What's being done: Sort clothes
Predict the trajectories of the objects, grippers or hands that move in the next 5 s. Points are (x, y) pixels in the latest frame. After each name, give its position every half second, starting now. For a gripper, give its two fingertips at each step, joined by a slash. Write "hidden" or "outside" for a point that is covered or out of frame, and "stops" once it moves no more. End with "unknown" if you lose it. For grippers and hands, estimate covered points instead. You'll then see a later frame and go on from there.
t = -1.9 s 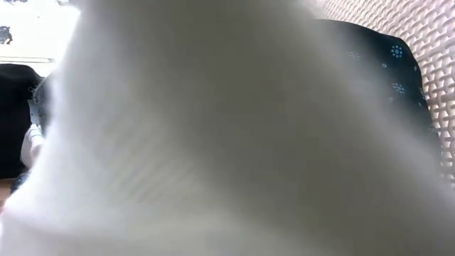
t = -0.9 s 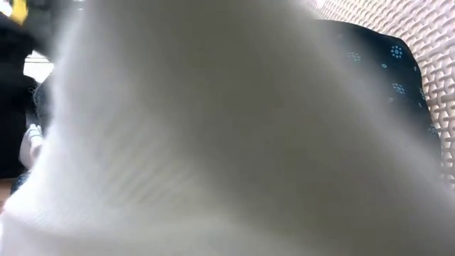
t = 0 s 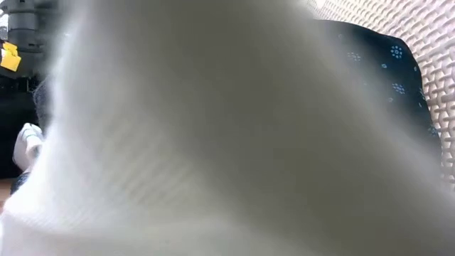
white sock: (29, 146) (32, 146) (36, 145) stops

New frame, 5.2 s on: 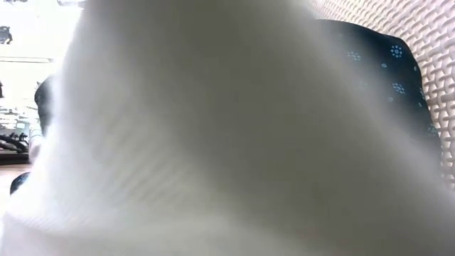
left gripper: outside outside outside outside outside outside (50, 38)/(82, 43) (33, 64)/(71, 67) (9, 96)/(58, 98) (19, 117)/(59, 116) (38, 148)/(54, 144)

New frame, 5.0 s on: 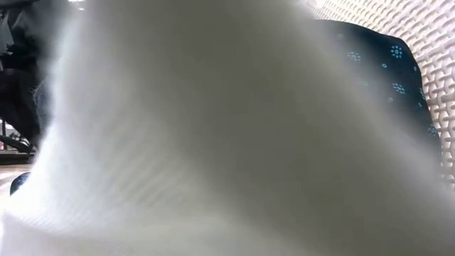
left gripper: (38, 148)/(54, 144) (75, 71)/(85, 68) outside outside outside outside outside outside outside outside outside

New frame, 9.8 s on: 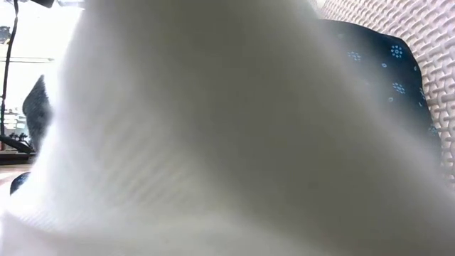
dark gray sock: (41, 112) (41, 112) (54, 96) (45, 101) hidden hidden hidden hidden hidden hidden hidden

